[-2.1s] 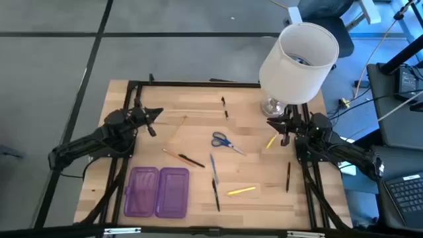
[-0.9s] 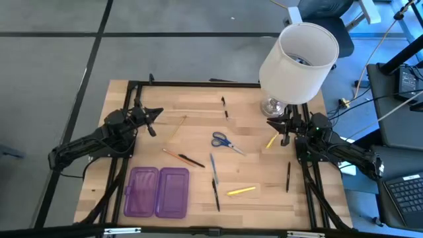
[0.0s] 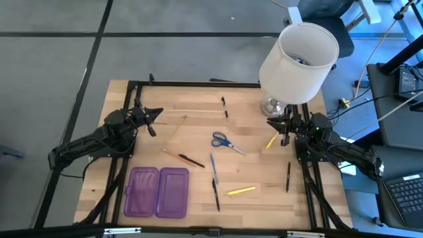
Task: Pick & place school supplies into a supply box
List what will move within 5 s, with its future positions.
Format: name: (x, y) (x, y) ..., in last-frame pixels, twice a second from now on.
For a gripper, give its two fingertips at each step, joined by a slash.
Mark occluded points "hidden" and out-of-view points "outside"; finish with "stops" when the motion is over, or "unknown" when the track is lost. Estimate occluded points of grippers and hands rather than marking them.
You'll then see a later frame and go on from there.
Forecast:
robot's left gripper: (163, 109)/(163, 109) (163, 109)/(163, 109) (163, 109)/(163, 109) (163, 109)/(163, 109) (163, 109)/(163, 109) (163, 109)/(163, 109) (163, 109)/(163, 109) (162, 107)/(163, 108) (162, 106)/(163, 108) (160, 103)/(163, 107) (173, 103)/(176, 106)

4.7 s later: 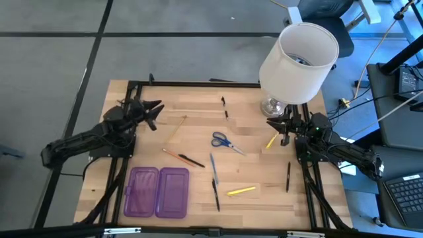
robot's left gripper: (162, 101)/(165, 105) (181, 107)/(183, 110) (187, 107)/(189, 110) (185, 107)/(189, 113) (183, 108)/(188, 113) (187, 111)/(191, 115) (185, 112)/(189, 116) (184, 114)/(188, 118) (184, 115)/(188, 118) (184, 118)/(185, 119) (183, 121)/(183, 122)

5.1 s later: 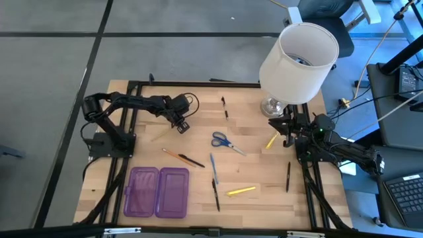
yellow pencil: (167, 132) (168, 132) (169, 129) (173, 131) (175, 160) (176, 184) (173, 191) stops
robot's left gripper: (183, 121)/(183, 121) (186, 120)/(186, 120) (184, 119)/(184, 120) (186, 120)/(186, 120) (188, 143)/(189, 143) (188, 163)/(189, 163) (186, 171)/(186, 171) (185, 173)/(185, 173) (183, 172)/(185, 173) (181, 157)/(183, 160) (179, 151)/(179, 154)

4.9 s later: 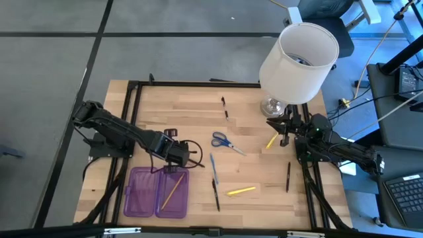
orange pencil: hidden hidden hidden (180, 158) (180, 158) (180, 158) (180, 158) (180, 158) (180, 158) (181, 154) (183, 149)
black pen: (192, 161) (192, 161) (192, 161) (192, 161) (192, 161) (192, 161) (192, 161) (192, 161) (192, 161) (193, 154) (196, 146)
robot's left gripper: (178, 150)/(178, 153) (182, 153)/(183, 156) (184, 151)/(185, 159) (168, 150)/(169, 156) (159, 149)/(159, 153) (165, 146)/(165, 148) (165, 145)/(165, 149) (164, 145)/(164, 150) (164, 147)/(164, 151) (165, 148)/(163, 152) (165, 151)/(165, 153)

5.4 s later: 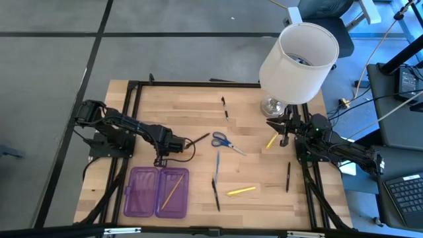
orange pencil: (184, 145) (185, 143) (188, 147) (187, 168) (180, 189) (178, 192) (177, 194) stops
robot's left gripper: (166, 152)/(166, 153) (168, 152)/(168, 152) (172, 163)/(173, 163) (173, 186)/(173, 186) (168, 210)/(168, 210) (164, 211)/(165, 211) (163, 212)/(165, 213) (188, 172)/(190, 173) (195, 149)/(197, 152) (195, 149)/(199, 156) (193, 145)/(197, 150)

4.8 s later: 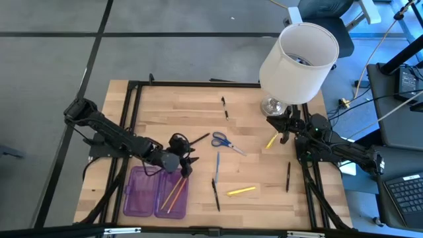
black pen: (198, 140) (198, 140) (198, 140) (197, 142) (195, 151) (193, 160) (190, 170) (183, 179) (176, 188) stops
robot's left gripper: (195, 150)/(199, 157) (189, 140)/(193, 145) (186, 142)/(189, 147) (186, 144)/(188, 148) (187, 145)/(188, 146) (188, 152)/(188, 153) (177, 185)/(177, 186) (168, 198)/(169, 198) (166, 198)/(169, 199) (173, 187)/(175, 190) (185, 163)/(187, 167)
robot's right gripper: (267, 119)/(267, 117) (267, 119)/(267, 117) (267, 119)/(267, 117) (267, 119)/(267, 117) (267, 119)/(267, 117) (267, 119)/(267, 118) (267, 119)/(267, 117) (267, 119)/(267, 117) (267, 119)/(267, 117) (269, 124)/(269, 122) (262, 130)/(262, 129)

